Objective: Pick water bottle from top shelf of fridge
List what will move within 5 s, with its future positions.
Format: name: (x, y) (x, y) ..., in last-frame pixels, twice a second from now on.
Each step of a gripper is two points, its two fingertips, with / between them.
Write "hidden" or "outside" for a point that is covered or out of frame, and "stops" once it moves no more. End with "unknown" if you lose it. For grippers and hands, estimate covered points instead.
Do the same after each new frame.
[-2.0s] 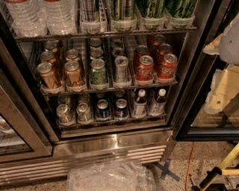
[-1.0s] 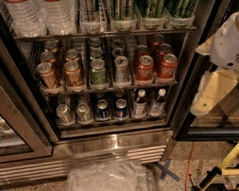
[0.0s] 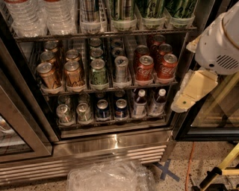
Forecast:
robot gripper with yellow fingers: (174, 109)/(187, 47) (150, 99)/(170, 39) (136, 94)/(159, 35) (126, 91)/(153, 32) (117, 89)/(146, 29) (95, 81)/(129, 26) (72, 74)/(113, 24) (66, 71)/(108, 21) (49, 64)/(96, 13) (36, 61)/(87, 12) (23, 58)/(78, 11)

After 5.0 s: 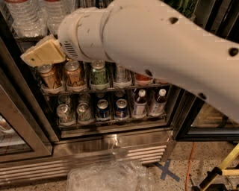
robot gripper with yellow fingers: (23, 58)/(78, 11) (29, 55)/(89, 11) (34, 53)/(99, 10) (25, 51)/(94, 11) (12, 50)/(83, 10) (3, 51)/(72, 10) (0, 49)/(70, 8) (5, 48)/(71, 6) (15, 46)/(77, 4) (21, 38)/(77, 1) (25, 29)/(70, 0)

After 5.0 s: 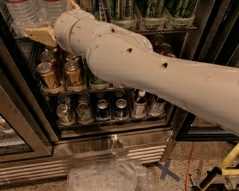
clear plastic water bottle with red label: (59, 13) (59, 13) (59, 13) (59, 13) (57, 13) (56, 13) (56, 12) (57, 12) (57, 12) (56, 12) (54, 9)
robot gripper with yellow fingers: (25, 29)/(70, 0) (27, 27)/(71, 0) (27, 24)/(71, 0) (31, 19)/(70, 0) (37, 14)/(68, 0) (41, 12)/(67, 0) (41, 12)/(68, 0) (41, 10)/(68, 0) (41, 10)/(68, 0) (41, 11)/(68, 0) (38, 8)/(66, 0)

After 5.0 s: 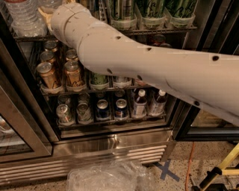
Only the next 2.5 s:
clear plastic water bottle with red label: (54, 9) (51, 6) (49, 4) (45, 1) (41, 1) (38, 10)
robot gripper with yellow fingers: (38, 8)/(66, 0) (35, 4)/(63, 0) (32, 1)/(60, 0) (28, 0)/(57, 0) (22, 0)/(55, 0) (23, 16)/(55, 0)

